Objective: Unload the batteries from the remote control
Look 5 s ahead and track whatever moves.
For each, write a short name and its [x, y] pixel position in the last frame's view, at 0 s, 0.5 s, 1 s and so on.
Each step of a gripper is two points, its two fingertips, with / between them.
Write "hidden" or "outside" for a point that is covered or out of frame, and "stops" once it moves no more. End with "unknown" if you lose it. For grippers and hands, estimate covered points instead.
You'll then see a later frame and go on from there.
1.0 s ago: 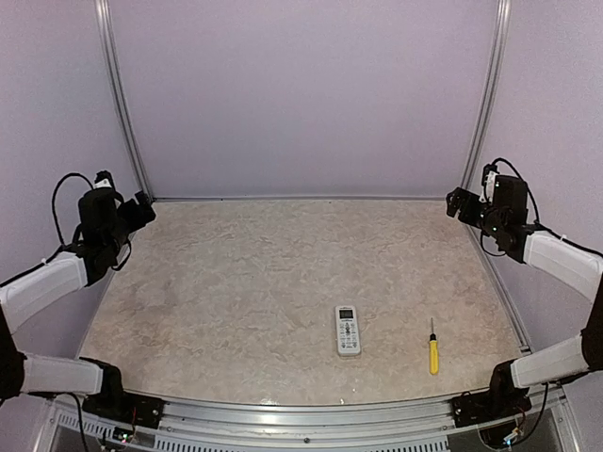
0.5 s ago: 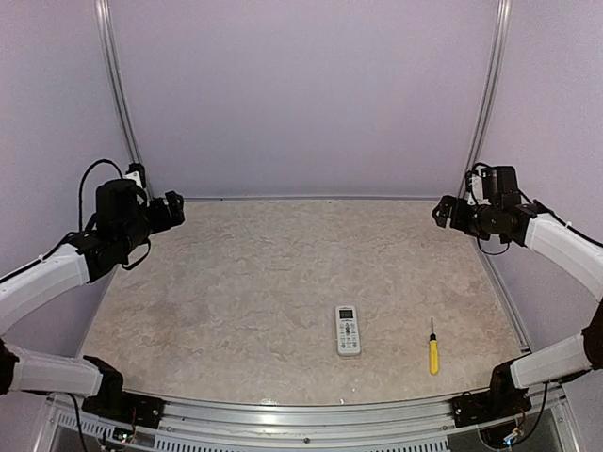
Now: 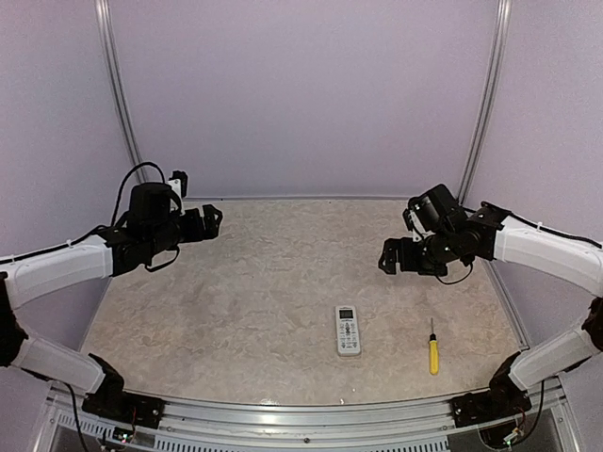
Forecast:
white remote control: [348, 330] [348, 330] [348, 330] [348, 330] [349, 330] [337, 269] [311, 198] [294, 190] [284, 187] [284, 188] [284, 193]
robot's left gripper: [187, 219]/[221, 215] [198, 221]/[232, 220] [190, 219]/[225, 217] [187, 222]/[221, 220] [187, 222]/[222, 221] [210, 221]/[239, 225] [247, 197]/[256, 206] [276, 192]/[272, 199] [290, 201]/[289, 208] [295, 204]/[294, 208] [294, 208]/[295, 212]
robot's right gripper: [380, 265]/[416, 267] [328, 312]/[368, 307] [327, 322]/[365, 315] [335, 318]/[362, 314] [335, 321]/[353, 317] [321, 260]/[340, 261] [303, 177]/[316, 181] [282, 172]/[285, 173] [279, 164]/[279, 165] [279, 166]/[279, 166] [282, 171]/[286, 169]

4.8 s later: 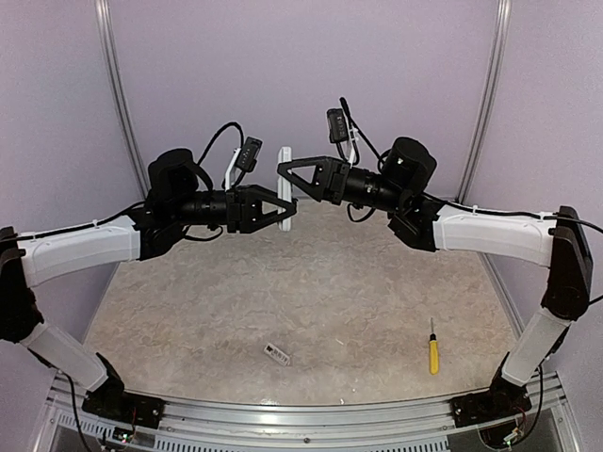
white remote control: [285, 188] [283, 203] [280, 216] [276, 219] [262, 281] [261, 301] stops
small white labelled battery cover: [277, 354] [360, 419] stops
robot's left gripper: [295, 205]/[294, 209] [288, 217]/[293, 220] [279, 232]/[288, 235] [272, 233]/[285, 236] [253, 293]/[269, 296] [249, 310]/[270, 315] [236, 295]/[271, 303] [135, 221]/[173, 219] [108, 245]/[140, 241] [107, 247]/[139, 241] [105, 242]/[138, 235]
robot's right gripper: [279, 169]/[281, 167] [292, 170]/[312, 166] [320, 173]/[352, 169] [326, 178]/[360, 173] [337, 191]/[374, 187] [339, 200]/[377, 195] [348, 203]/[388, 197] [426, 212]/[464, 209] [448, 251]/[482, 249] [438, 257]/[469, 253] [440, 248]/[472, 246]

